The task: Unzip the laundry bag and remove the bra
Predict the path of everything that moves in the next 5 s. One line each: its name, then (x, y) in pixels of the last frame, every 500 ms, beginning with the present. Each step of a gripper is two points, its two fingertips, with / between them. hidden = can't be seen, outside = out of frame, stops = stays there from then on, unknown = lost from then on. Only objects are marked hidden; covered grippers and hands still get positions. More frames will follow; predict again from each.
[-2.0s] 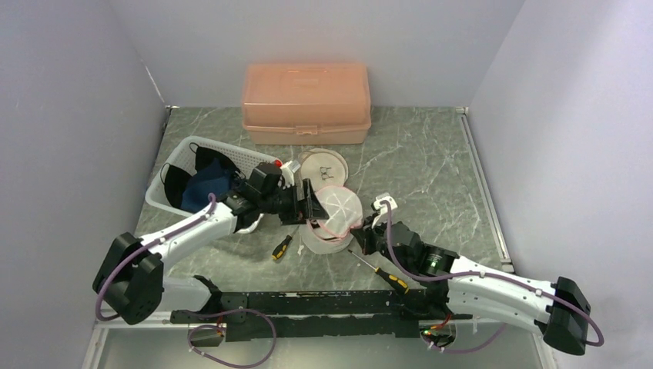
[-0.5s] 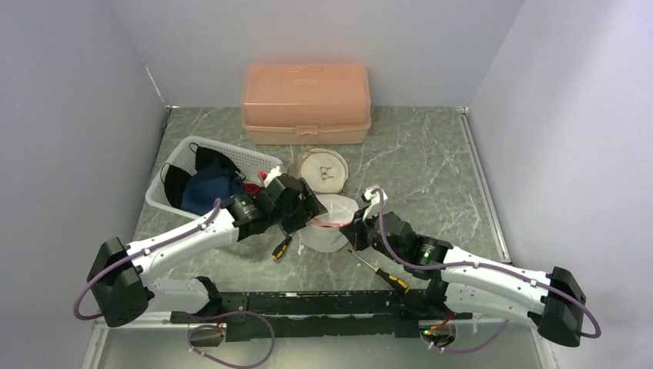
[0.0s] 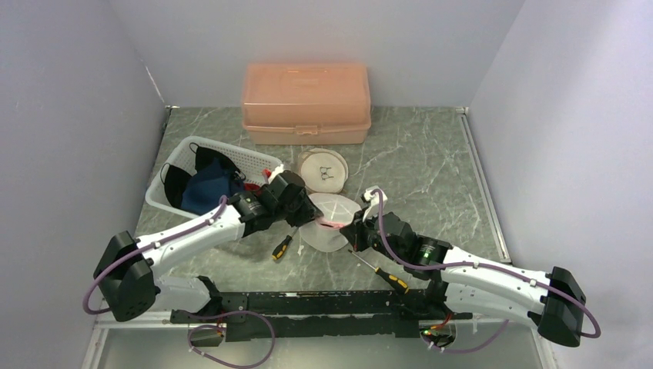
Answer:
robot's left gripper: (318, 215)/(321, 213) (321, 214)/(321, 214) (316, 214)/(316, 214) (307, 224)/(326, 214) (284, 213)/(308, 209) (297, 206)/(321, 204) (307, 217)/(309, 217) (310, 219)/(310, 219) (311, 219)/(311, 219) (312, 212)/(312, 212) (289, 216)/(309, 210)
robot's right gripper: (341, 229)/(342, 229) (346, 228)/(346, 228) (352, 231)/(352, 231) (344, 232)/(362, 225) (345, 218)/(367, 211) (344, 200)/(366, 196) (328, 197)/(349, 192) (316, 207)/(334, 199) (332, 206)/(334, 206) (341, 195)/(342, 195) (346, 213)/(347, 213)

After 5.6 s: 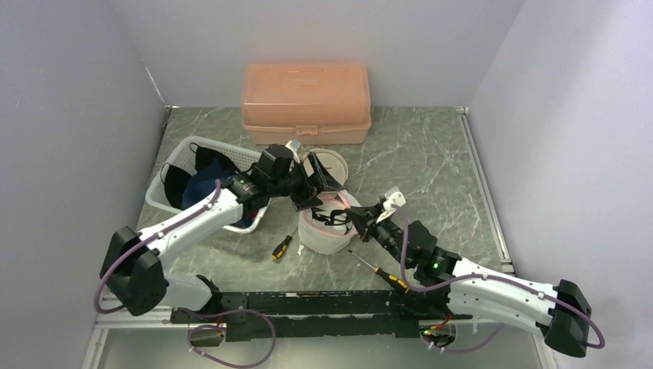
robot's left gripper: (322, 201)/(341, 187) (332, 200)/(342, 189) (339, 191)/(339, 191) (338, 171)/(338, 171) (360, 189)/(360, 189) (372, 186)/(390, 197) (331, 198)/(350, 206) (297, 208)/(316, 211) (301, 206)/(322, 208) (302, 218)/(302, 218) (291, 227)/(291, 227)
robot's right gripper: (346, 208)/(347, 207) (344, 211)/(344, 211) (329, 225)/(354, 203) (379, 190)/(409, 193) (402, 188)/(427, 196) (404, 195)/(428, 200) (379, 200)/(407, 202) (366, 196)/(388, 199) (362, 203)/(385, 206) (365, 205)/(387, 208) (353, 212)/(374, 215)

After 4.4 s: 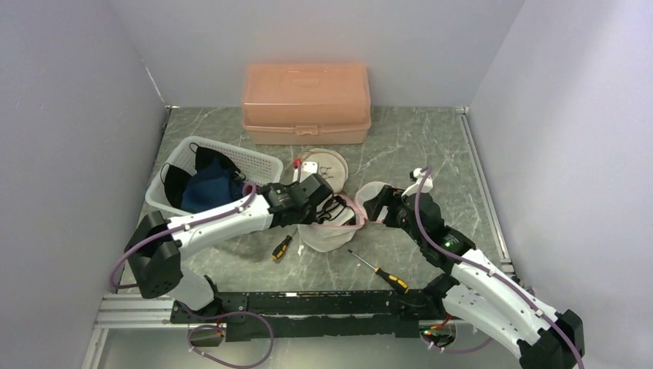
robot's left gripper: (307, 215)/(307, 215) (290, 227)/(290, 227) (292, 226)/(292, 226) (292, 226)/(292, 226) (295, 214)/(295, 214) (294, 221)/(294, 221) (294, 229)/(294, 229) (302, 227)/(302, 227) (306, 228)/(306, 228) stops
robot's right gripper: (366, 203)/(388, 206) (356, 211)/(377, 215) (342, 209)/(359, 212) (344, 217)/(345, 217) (358, 190)/(358, 190) (367, 221)/(367, 221) (363, 215)/(380, 215) (349, 210)/(366, 210) (341, 213)/(359, 213) (339, 217)/(351, 217) (341, 217)/(342, 217)

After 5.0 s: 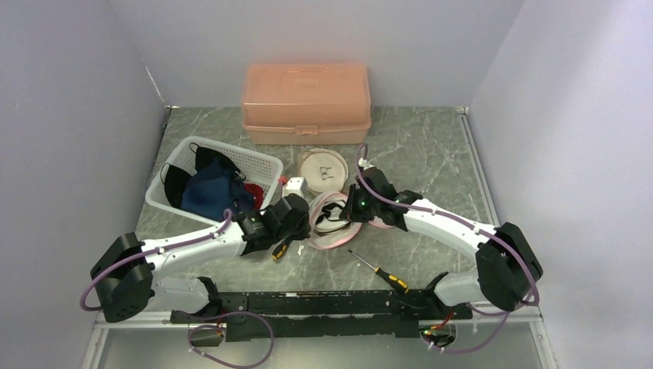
white mesh laundry bag with pink zipper: (339, 218) (336, 218) (334, 213) (332, 208) stops
white bra with black straps: (332, 217) (331, 216) (334, 211) (337, 201) (337, 189) (334, 181) (335, 198) (340, 202) (314, 186) (279, 165) (248, 159)
robot's left gripper: (309, 227)/(309, 227) (303, 226)/(303, 226) (303, 223)/(303, 223) (303, 223)/(303, 223) (277, 211)/(303, 209) (289, 192)/(307, 201) (311, 197)/(319, 213) (324, 203)/(328, 210) (322, 203)/(322, 203) (274, 170)/(274, 170) (229, 161)/(229, 160)
robot's right gripper: (341, 217)/(342, 217) (341, 210)/(342, 210) (348, 210)/(348, 209) (350, 204)/(351, 203) (362, 184)/(363, 184) (353, 187)/(353, 187) (356, 202)/(356, 202) (354, 202)/(354, 202) (354, 209)/(358, 190) (376, 193)/(391, 176) (357, 205)/(372, 203)

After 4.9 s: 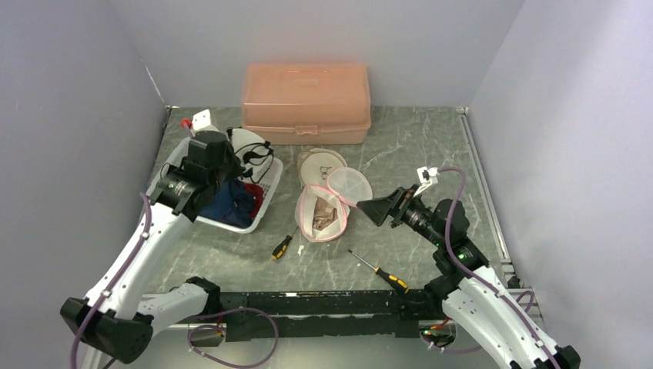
white bra with black straps: (249, 152) (246, 180) stops
robot's left gripper: (238, 160)/(238, 160) (238, 182)/(238, 182) (243, 189)/(243, 188) (227, 201)/(245, 186) (246, 177)/(246, 177) (240, 194)/(240, 194) (236, 194)/(236, 194) (249, 194)/(259, 188) (275, 207)/(295, 200) (276, 207)/(298, 201) (293, 219)/(312, 216)
robot's right gripper: (358, 202)/(373, 199) (358, 207)/(371, 204) (357, 210)/(370, 207) (357, 212)/(371, 208) (357, 211)/(372, 207) (357, 212)/(371, 208) (360, 210)/(375, 208) (348, 214)/(365, 212) (344, 211)/(367, 213) (354, 211)/(372, 215) (339, 218)/(354, 218)

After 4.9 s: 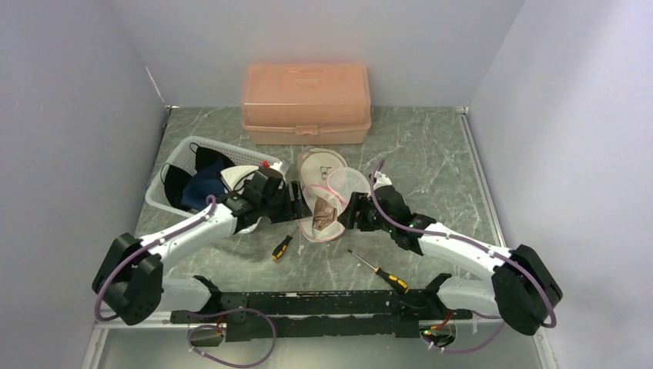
white mesh laundry bag with pink zipper: (330, 206) (332, 206) (335, 208) (338, 209) (337, 210) (337, 210) (337, 210) (337, 210) (341, 201) (340, 214) (342, 215)
robot's left gripper: (292, 217)/(311, 214) (307, 221)/(307, 221) (320, 231)/(320, 231) (317, 230)/(327, 231) (295, 212)/(311, 212) (305, 211)/(320, 212) (302, 208)/(319, 208) (312, 212)/(314, 212) (319, 189)/(319, 189) (309, 229)/(309, 229) (319, 221)/(319, 221)
robot's right gripper: (339, 218)/(355, 218) (351, 218)/(355, 218) (352, 217)/(367, 217) (351, 223)/(368, 225) (352, 225)/(366, 226) (355, 225)/(363, 225) (354, 225)/(363, 225) (358, 225)/(358, 225) (357, 184)/(357, 184) (368, 228)/(379, 228) (344, 213)/(359, 212)

